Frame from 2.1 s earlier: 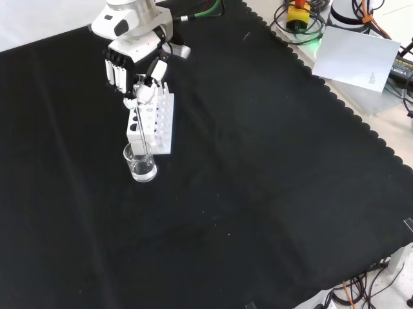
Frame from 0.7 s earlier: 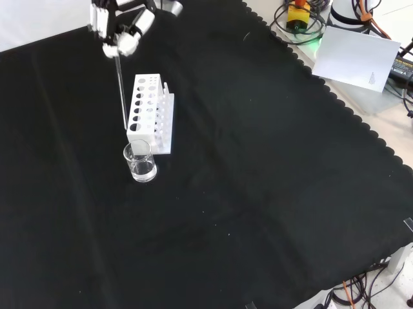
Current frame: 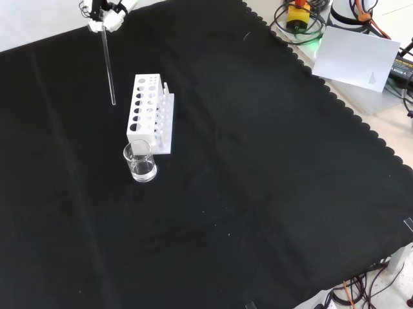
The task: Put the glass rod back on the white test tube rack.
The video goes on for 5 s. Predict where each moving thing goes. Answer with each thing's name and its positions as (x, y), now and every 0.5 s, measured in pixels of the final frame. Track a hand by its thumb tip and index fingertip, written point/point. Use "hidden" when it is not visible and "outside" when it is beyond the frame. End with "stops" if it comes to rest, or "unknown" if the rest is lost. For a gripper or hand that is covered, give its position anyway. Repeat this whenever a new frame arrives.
glass rod: (108, 61) (112, 57) (119, 53) (123, 52) (130, 55) (136, 60) (138, 68) (134, 70) (129, 60) stops
white five-fingered robot hand: (109, 24)/(97, 27) (113, 21)/(102, 24) (122, 18)/(110, 21) (126, 17)/(114, 21) (133, 21)/(121, 24) (139, 26)/(128, 29) (140, 35)/(129, 38) (135, 37)/(124, 41) (131, 26)/(119, 29) (132, 28)/(121, 32) (133, 29)/(121, 32)

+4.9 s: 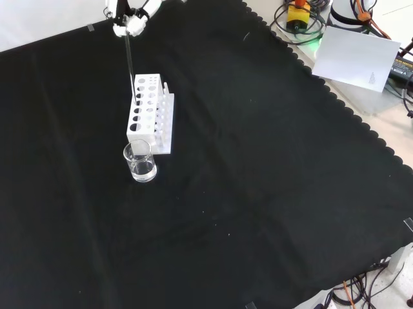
glass rod: (130, 62) (132, 64) (133, 67) (133, 70) (130, 72) (132, 76) (135, 87) (137, 94) (138, 97) stops
white five-fingered robot hand: (132, 29)/(121, 32) (134, 32)/(123, 34) (134, 35)/(123, 37) (134, 38)/(123, 41) (131, 39)/(119, 42) (132, 45)/(121, 47) (135, 57)/(124, 59) (136, 65)/(126, 69) (138, 68)/(127, 72) (141, 69)/(128, 72) (143, 70)/(125, 71)

